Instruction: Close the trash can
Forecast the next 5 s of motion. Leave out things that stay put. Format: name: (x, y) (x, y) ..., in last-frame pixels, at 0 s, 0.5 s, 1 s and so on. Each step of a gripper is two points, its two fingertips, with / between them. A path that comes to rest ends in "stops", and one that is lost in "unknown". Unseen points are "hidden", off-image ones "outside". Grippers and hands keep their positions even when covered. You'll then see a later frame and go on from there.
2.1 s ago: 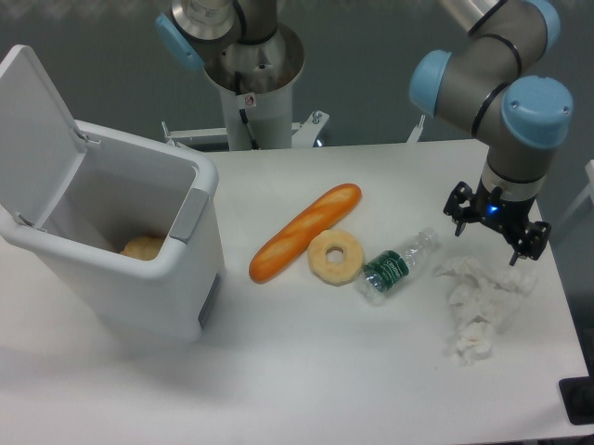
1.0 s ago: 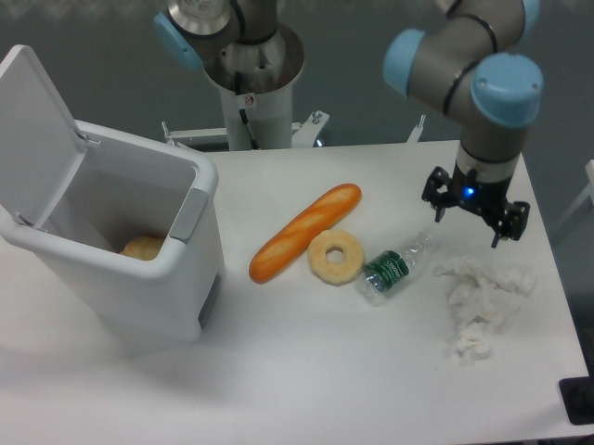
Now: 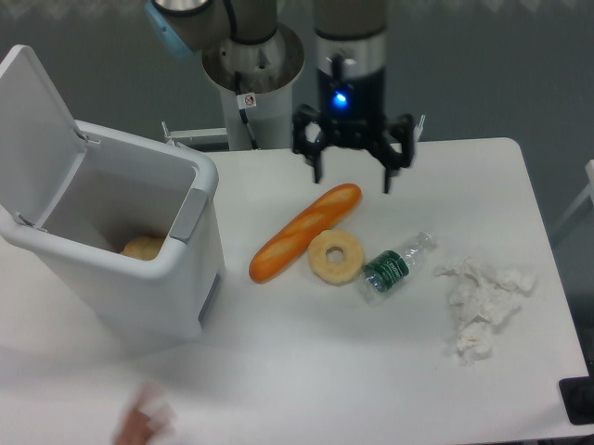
white trash can lid: (31, 137) (31, 137) (31, 137) (31, 137) (31, 137) (31, 137) (32, 137) (33, 138) (35, 138) (40, 141) (50, 148)
gripper: (387, 188)/(324, 179) (303, 160)/(239, 148) (219, 138)/(158, 114) (161, 119)/(105, 89) (126, 110)/(71, 75) (101, 100)/(48, 61) (94, 104)/(37, 66) (93, 111)/(31, 75) (96, 115)/(30, 82) (114, 118)/(48, 88) (140, 121)/(71, 94)

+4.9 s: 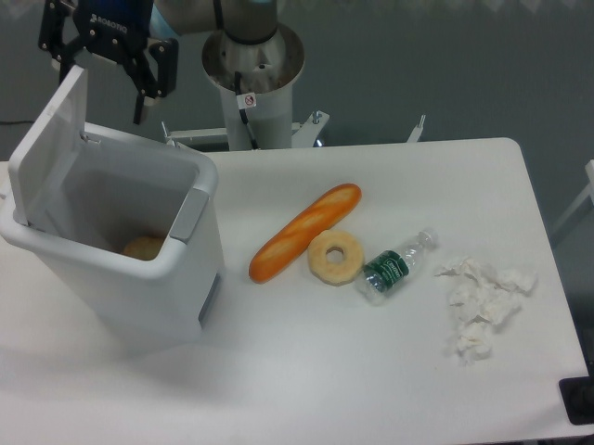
white trash can lid: (48, 146) (68, 158) (88, 175) (98, 185) (104, 191) stops
gripper: (136, 121)/(68, 93) (159, 133)/(91, 108) (193, 151)/(125, 131) (215, 174)/(149, 157) (225, 194)/(160, 178) (228, 205)/(164, 189) (231, 211)/(167, 196) (233, 217)/(168, 202) (235, 223)/(170, 208) stops

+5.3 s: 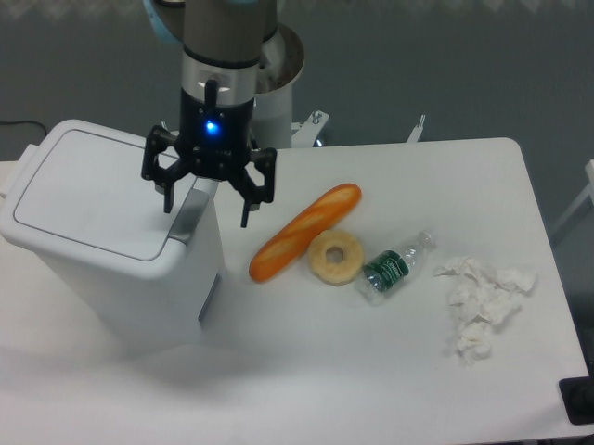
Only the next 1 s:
gripper: (238, 221)/(169, 208) (367, 227)/(301, 223) (493, 253)/(434, 244)

